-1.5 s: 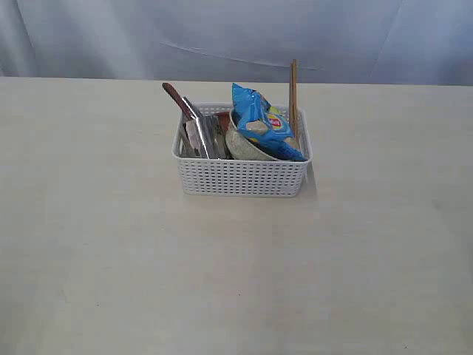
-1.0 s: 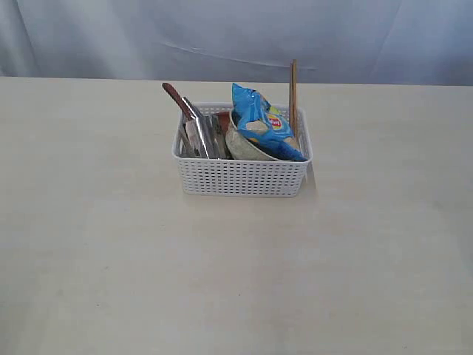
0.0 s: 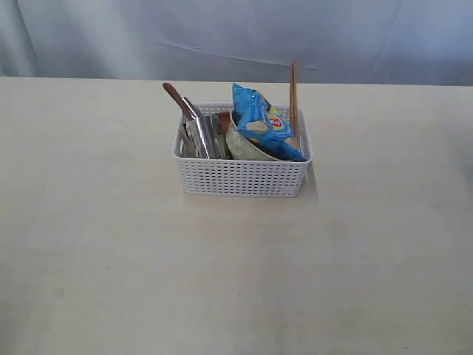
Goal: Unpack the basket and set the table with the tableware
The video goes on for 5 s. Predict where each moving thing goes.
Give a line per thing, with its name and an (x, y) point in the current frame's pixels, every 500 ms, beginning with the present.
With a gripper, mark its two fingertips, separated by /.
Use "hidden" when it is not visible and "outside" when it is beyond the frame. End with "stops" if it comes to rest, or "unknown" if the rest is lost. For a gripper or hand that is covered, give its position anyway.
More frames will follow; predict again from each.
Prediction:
blue chip bag: (266, 124) (266, 124) (266, 124) (266, 124) (266, 125) (267, 126) (267, 117) (267, 90) (325, 58) (410, 115) (382, 152)
robot's right gripper: outside (417, 69)/(418, 69) (286, 84)/(301, 80) (226, 104)/(258, 95) (234, 96)/(268, 89) (241, 115)/(265, 111) (255, 110)/(255, 110) (258, 65)/(258, 65) (348, 2)/(349, 2) (400, 97)/(401, 97) (383, 127)/(384, 127)

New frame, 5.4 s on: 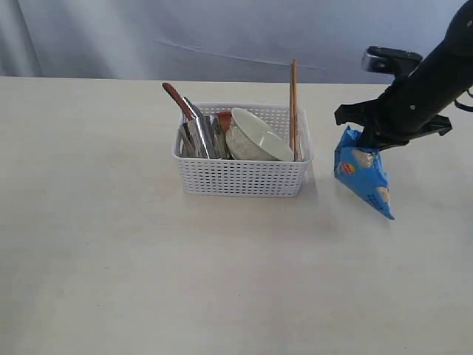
blue chip bag: (361, 172) (360, 178) (350, 180) stops
robot's right gripper: (360, 152)/(360, 152) (357, 159)/(357, 159) (334, 133)/(377, 136) (306, 108)/(337, 105) (259, 122)/(288, 114) (235, 126)/(264, 117) (235, 126)/(264, 117) (234, 124)/(263, 115) (231, 135)/(259, 127) (277, 70)/(308, 69) (304, 66)/(335, 66)

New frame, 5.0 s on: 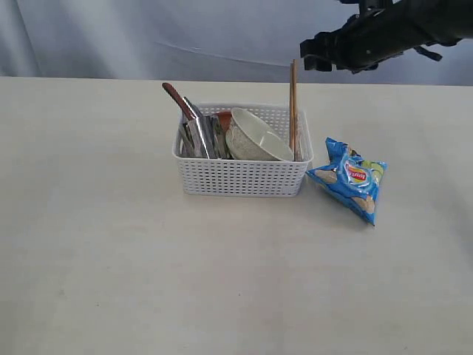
robot's right gripper: (304, 66)/(335, 66) (288, 80)/(318, 78) (289, 75)/(319, 74) (289, 88)/(318, 87) (289, 87)/(319, 86) (290, 79)/(320, 79) (292, 75)/(322, 75) (291, 89)/(320, 90) (295, 85)/(325, 85) (302, 86)/(332, 86) (299, 91)/(330, 91)

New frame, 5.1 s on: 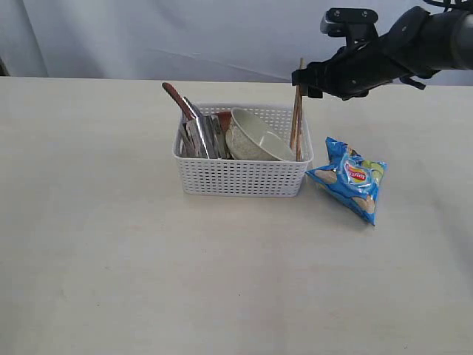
wooden chopstick: (299, 116) (297, 116) (297, 116) (297, 116) (298, 116) (299, 115) (301, 115) (304, 113) (316, 73) (334, 45) (394, 107)
white perforated basket: (242, 150) (242, 150) (242, 150) (242, 150) (242, 150) (245, 149) (247, 149) (249, 149) (252, 148) stops
robot's right gripper: (299, 91)/(330, 92) (300, 98)/(330, 99) (291, 85)/(322, 85) (286, 84)/(313, 83) (295, 84)/(322, 85) (296, 85)/(324, 87) (292, 99)/(310, 100) (298, 97)/(303, 97) (305, 57)/(308, 57) outside (417, 11)/(422, 11)

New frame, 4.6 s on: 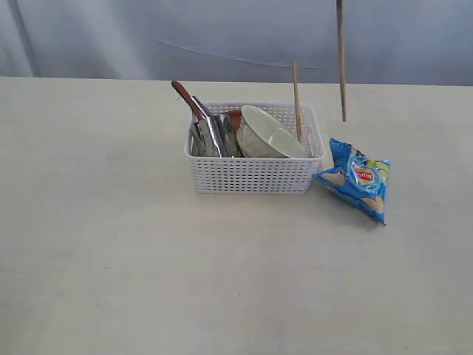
wooden chopstick: (341, 44) (407, 123) (472, 201) (451, 277) (390, 274) (354, 281) (335, 283) (329, 283) stops
robot's right gripper: outside (443, 24)/(448, 24) (458, 181)/(464, 181) (426, 255)/(431, 255) (370, 240)/(374, 241) (336, 240)/(339, 241) (317, 248)/(321, 248) (312, 243)/(315, 244) (312, 246)/(315, 247) stops

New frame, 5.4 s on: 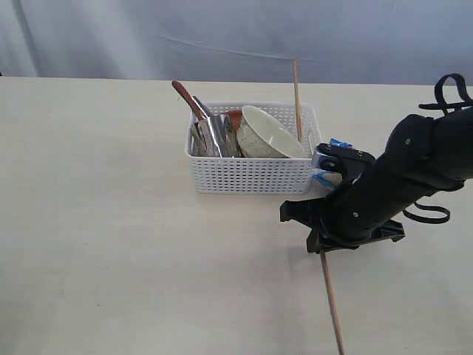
wooden chopstick: (298, 116) (298, 116) (298, 116) (298, 116) (298, 116) (298, 116) (298, 116) (299, 116) (303, 108) (315, 79) (330, 89)
robot's right gripper: (312, 248)/(315, 248) (311, 247)/(316, 248) (298, 242)/(329, 248) (285, 159)/(316, 162) (316, 76)/(344, 80) (299, 67)/(325, 68) (280, 89)/(305, 89) (286, 97)/(300, 97) (291, 90)/(293, 90) (296, 29)/(299, 30) (305, 63)/(308, 64)

